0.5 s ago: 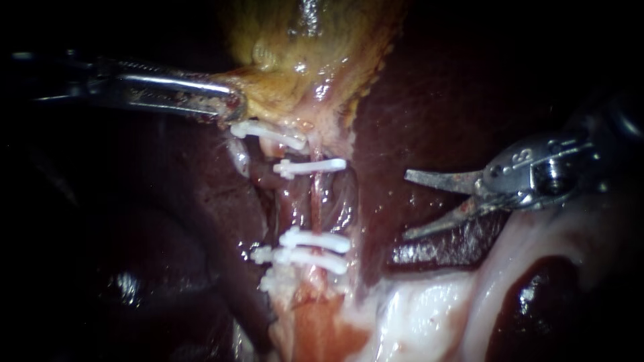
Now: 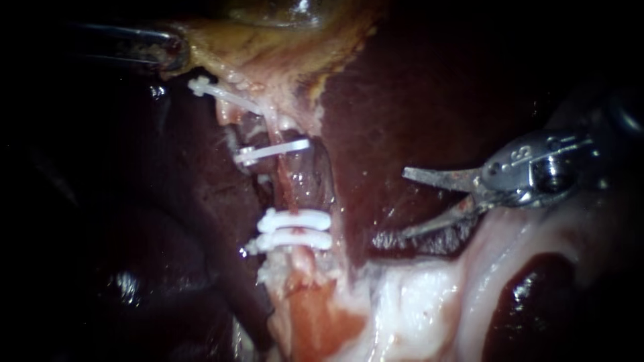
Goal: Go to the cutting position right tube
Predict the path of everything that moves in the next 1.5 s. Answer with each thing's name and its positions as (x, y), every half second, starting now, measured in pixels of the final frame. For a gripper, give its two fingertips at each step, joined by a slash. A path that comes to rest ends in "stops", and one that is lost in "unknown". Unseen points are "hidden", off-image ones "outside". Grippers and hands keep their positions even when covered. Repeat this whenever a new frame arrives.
right gripper: (404, 172)/(399, 235) (340, 163)/(331, 221) (280, 169)/(262, 210) (250, 171)/(228, 209)

